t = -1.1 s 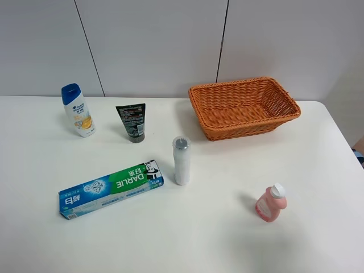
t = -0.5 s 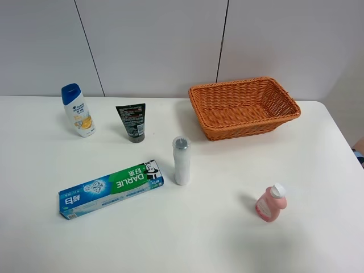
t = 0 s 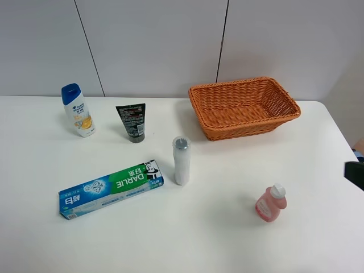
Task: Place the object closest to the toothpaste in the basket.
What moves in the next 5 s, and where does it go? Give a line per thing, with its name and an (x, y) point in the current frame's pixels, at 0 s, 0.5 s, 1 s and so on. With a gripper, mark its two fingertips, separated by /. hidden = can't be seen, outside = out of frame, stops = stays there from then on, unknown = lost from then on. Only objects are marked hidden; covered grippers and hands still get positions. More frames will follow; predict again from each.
white cylindrical bottle: (181, 161) (181, 161) (181, 161) (181, 160) (178, 159) (189, 145) (219, 113) (250, 81) (253, 84) (244, 101) (243, 100)
black robot gripper: (345, 175)/(346, 163) (225, 190)/(240, 176) (192, 184)/(202, 173) (174, 173)/(181, 162) (163, 168)/(168, 157) (174, 158)/(179, 145) (202, 127)/(208, 114) (230, 96)/(237, 83) (238, 92)/(244, 80) (243, 91)/(252, 77) (282, 47)/(298, 26)

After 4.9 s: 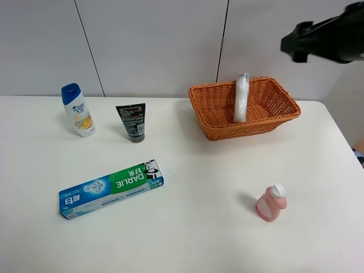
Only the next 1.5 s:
white cylindrical bottle: (242, 98) (249, 110) (253, 112) (253, 112)

